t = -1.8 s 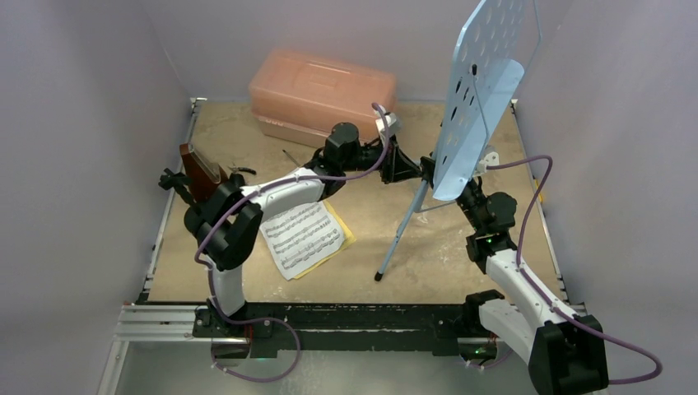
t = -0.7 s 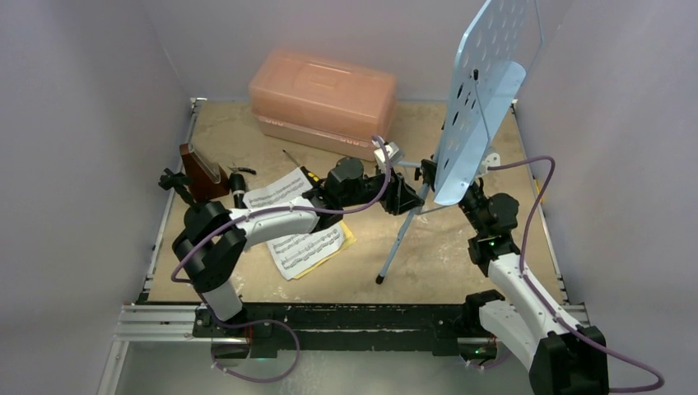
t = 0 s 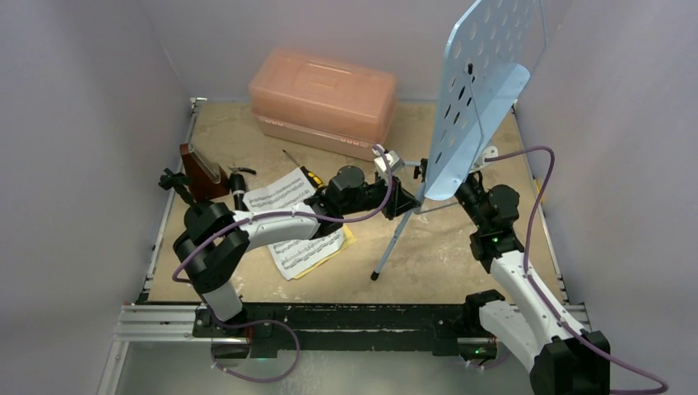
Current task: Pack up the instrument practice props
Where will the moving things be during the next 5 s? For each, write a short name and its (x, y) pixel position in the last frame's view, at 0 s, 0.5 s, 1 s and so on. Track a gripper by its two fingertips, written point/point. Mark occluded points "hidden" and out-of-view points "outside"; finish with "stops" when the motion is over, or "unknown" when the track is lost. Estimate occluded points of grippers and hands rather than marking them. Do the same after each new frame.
robot's left gripper: (418, 201)/(419, 202) (418, 201)/(419, 202) (417, 202)/(418, 203) (418, 203)/(418, 204) (417, 203)/(418, 204) (416, 203)/(417, 204) (423, 193)/(424, 194) (431, 179)/(432, 181) (419, 173)/(426, 183) (393, 167)/(411, 188) (394, 194)/(411, 218)
robot's right gripper: (424, 156)/(429, 154) (424, 155)/(430, 153) (423, 155)/(429, 153) (426, 139)/(434, 136) (436, 124)/(444, 119) (437, 123)/(442, 120) (439, 125)/(444, 122) (440, 135)/(445, 132) (437, 140)/(442, 137) stops

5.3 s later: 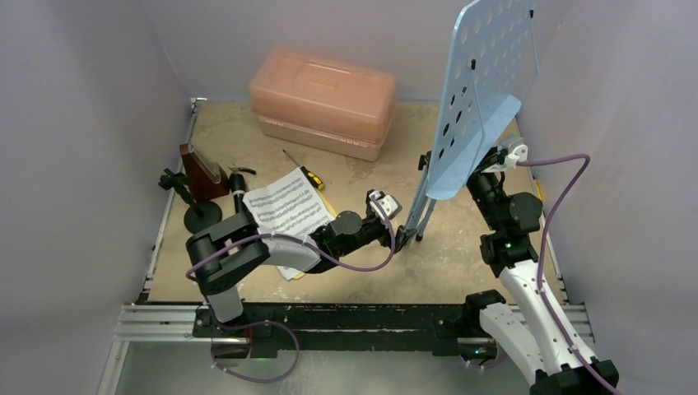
light blue music stand: (473, 109) (474, 108) (474, 108) (477, 100) (474, 94) (465, 110) (460, 137) (455, 154) (453, 160) (448, 170) (446, 171)
robot's left gripper: (397, 207)/(416, 230) (412, 211)/(431, 232) (412, 201)/(434, 217) (418, 208)/(430, 217) (415, 225)/(424, 233) (415, 243)/(423, 250) (411, 253)/(419, 260) (409, 255)/(417, 261) (408, 249)/(421, 258) (395, 216)/(421, 233) (318, 185)/(350, 191)
robot's right gripper: (439, 140)/(443, 138) (439, 140)/(444, 137) (439, 140)/(444, 137) (441, 138)/(446, 136) (441, 132)/(446, 132) (440, 142)/(445, 144) (443, 160)/(447, 162) (439, 170)/(444, 172) (438, 169)/(442, 170) (438, 183)/(442, 184) (439, 175)/(444, 176)

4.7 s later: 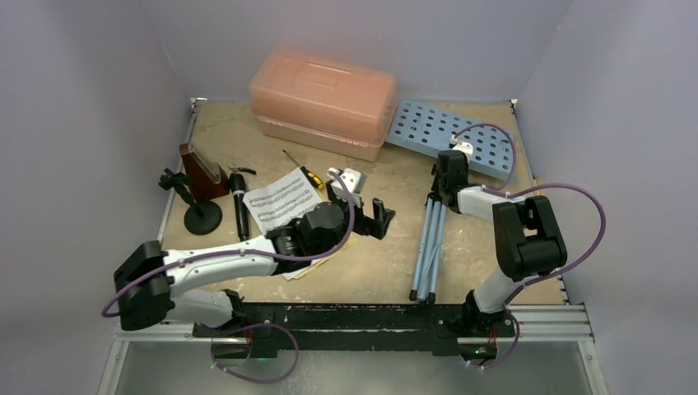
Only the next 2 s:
robot's left gripper: (364, 198)/(393, 210) (286, 184)/(321, 188) (236, 180)/(274, 178) (188, 188)/(221, 183) (183, 198)/(214, 197)
robot's right gripper: (439, 180)/(444, 181) (437, 172)/(445, 175) (436, 140)/(463, 153) (479, 133)/(508, 149) (525, 161)/(556, 177)

